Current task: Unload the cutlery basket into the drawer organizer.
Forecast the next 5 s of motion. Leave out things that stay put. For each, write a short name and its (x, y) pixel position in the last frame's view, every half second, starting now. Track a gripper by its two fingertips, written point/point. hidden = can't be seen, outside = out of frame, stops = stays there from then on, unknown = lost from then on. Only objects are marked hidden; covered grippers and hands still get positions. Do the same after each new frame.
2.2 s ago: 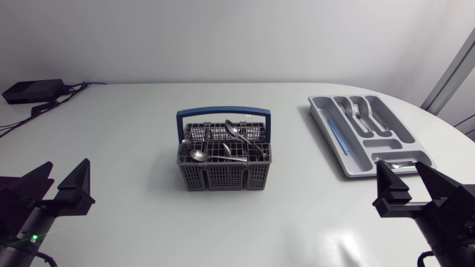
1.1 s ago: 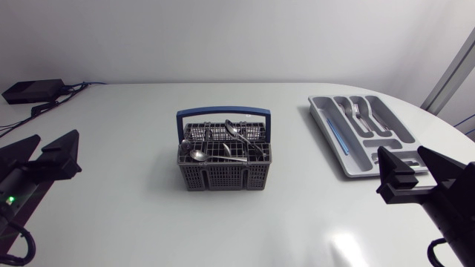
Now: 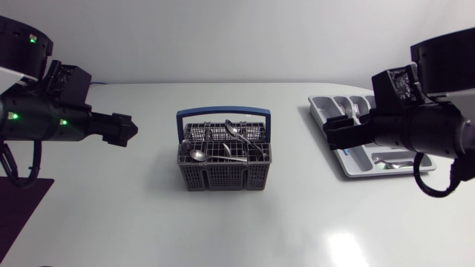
robot's left gripper: (106, 129)/(141, 137) (135, 136)/(164, 145) (142, 138)/(170, 148) (146, 139)/(175, 148) (145, 138)/(174, 146) (145, 138)/(174, 146) (146, 139)/(175, 147) stops
robot's right gripper: (321, 130)/(360, 122) (296, 141)/(328, 131) (262, 158)/(286, 135) (223, 172)/(240, 141) (216, 177)/(224, 147) (210, 175)/(214, 157) (215, 169)/(218, 157) (215, 156)/(219, 140) (216, 159)/(219, 141) (216, 158)/(217, 148) (217, 156)/(217, 155)

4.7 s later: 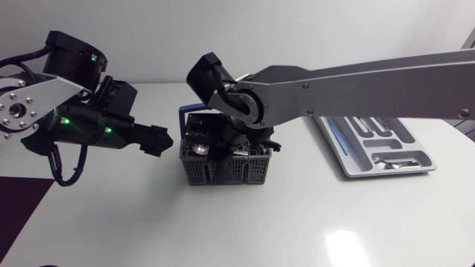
small metal spoon: (219, 151) (220, 153) (220, 153) (230, 159) (297, 168) (351, 175) (388, 169) (402, 162) (395, 164) stops
robot's left gripper: (146, 142)/(174, 150) (146, 142)/(174, 150) (146, 142)/(174, 151) (146, 143)/(174, 152) (149, 144)/(177, 152) (150, 141)/(179, 150) (150, 140)/(179, 148) (151, 137)/(180, 145) (150, 135)/(179, 143) (149, 134)/(178, 142) (160, 141)/(181, 145)
robot's right gripper: (216, 157)/(217, 151) (218, 155)/(218, 155) (218, 153)/(218, 153) (223, 158)/(223, 158) (294, 171)/(294, 171) (346, 177)/(346, 177) (382, 169)/(382, 169) (400, 164)/(400, 164) (400, 165)/(397, 153) (382, 157)/(386, 133) (335, 153)/(350, 127)

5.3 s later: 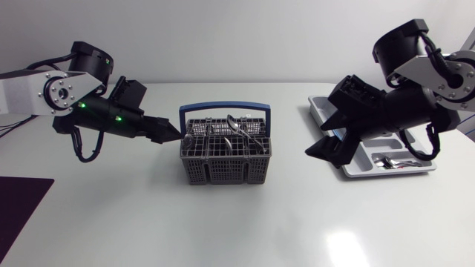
small metal spoon: (191, 151) (191, 151) (191, 151) (191, 151) (191, 150) (189, 143) (184, 126) (195, 130) (224, 159) (238, 179) (242, 189)
robot's left gripper: (165, 137)/(183, 142) (174, 137)/(189, 142) (186, 143)/(198, 148) (189, 147)/(195, 149) (192, 146)/(193, 146) (190, 133)/(190, 133) (174, 106)/(174, 106) (192, 125)/(192, 126) (221, 156)/(221, 156) (234, 176)/(234, 176) (239, 188)/(239, 188)
robot's right gripper: (305, 156)/(321, 131) (271, 167)/(289, 141) (266, 168)/(284, 143) (264, 171)/(281, 145) (265, 176)/(283, 150) (266, 182)/(283, 154) (270, 178)/(288, 148) (271, 187)/(286, 152) (252, 203)/(263, 165) (243, 215)/(250, 176) (238, 210)/(240, 185)

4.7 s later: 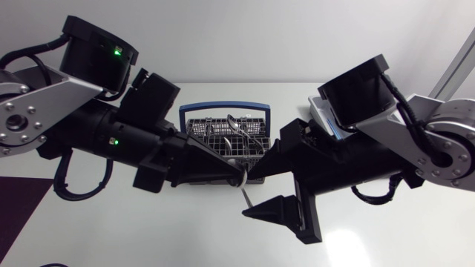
small metal spoon: (242, 187) (243, 191) (241, 194) (242, 196) (270, 192) (315, 183) (358, 166) (389, 155) (396, 157) (396, 160) (396, 162)
robot's left gripper: (238, 183)/(239, 183) (239, 188)/(239, 188) (237, 192)/(237, 192) (235, 192)/(236, 194) (229, 179)/(237, 197) (203, 129)/(224, 142) (201, 128)/(226, 143) (200, 144)/(231, 157) (206, 128)/(240, 134) (204, 147)/(239, 140) (199, 156)/(233, 141)
robot's right gripper: (241, 218)/(246, 180) (239, 205)/(240, 191) (235, 206)/(235, 206) (235, 207)/(235, 207) (239, 210)/(239, 210) (306, 193)/(306, 193) (354, 173)/(354, 173) (382, 157)/(382, 157) (400, 157)/(400, 157) (406, 168)/(404, 158) (399, 153)/(401, 130)

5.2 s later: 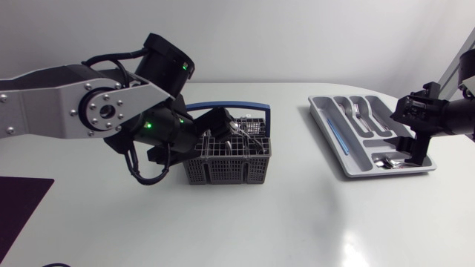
small metal spoon: (229, 153) (229, 153) (229, 153) (229, 153) (229, 153) (229, 153) (229, 153) (229, 153) (228, 153) (226, 143) (225, 130)
robot's left gripper: (197, 159)/(230, 143) (195, 157)/(227, 140) (201, 152)/(233, 135) (210, 151)/(235, 139) (215, 148)/(231, 141) (219, 150)/(229, 145) (227, 146)/(233, 143) (228, 145)/(232, 144) (228, 145)/(229, 145) (225, 139)/(226, 139) (221, 124)/(222, 124)
robot's right gripper: (382, 144)/(389, 120) (332, 139)/(348, 113) (304, 148)/(320, 123) (287, 163)/(306, 134) (280, 174)/(298, 144) (279, 175)/(297, 146) (281, 181)/(298, 152) (281, 182)/(298, 153) (281, 183)/(298, 155) (279, 184)/(296, 155) (277, 182)/(295, 152)

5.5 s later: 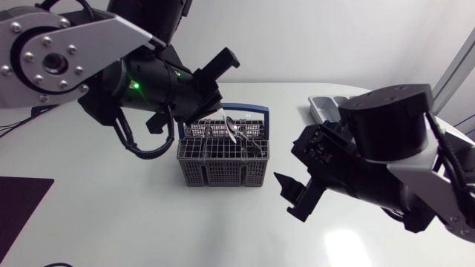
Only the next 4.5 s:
small metal spoon: (224, 117) (233, 123) (241, 128) (246, 131) (247, 134) (281, 138) (334, 148) (380, 155) (402, 155) (405, 159)
robot's left gripper: (221, 112)/(222, 111) (231, 123)/(232, 122) (238, 122)/(238, 121) (242, 121)/(243, 121) (240, 128)/(250, 115) (231, 107)/(255, 65) (224, 124)/(254, 90) (236, 154)/(270, 129) (240, 164)/(272, 140) (242, 172)/(272, 148)
robot's right gripper: (274, 177)/(295, 145) (249, 164)/(271, 133) (245, 148)/(261, 128) (242, 140)/(250, 130) (246, 139)/(246, 139) (266, 144)/(266, 144) (333, 150)/(333, 150) (372, 160)/(372, 160) (395, 159)/(395, 159) (399, 158)/(399, 158)

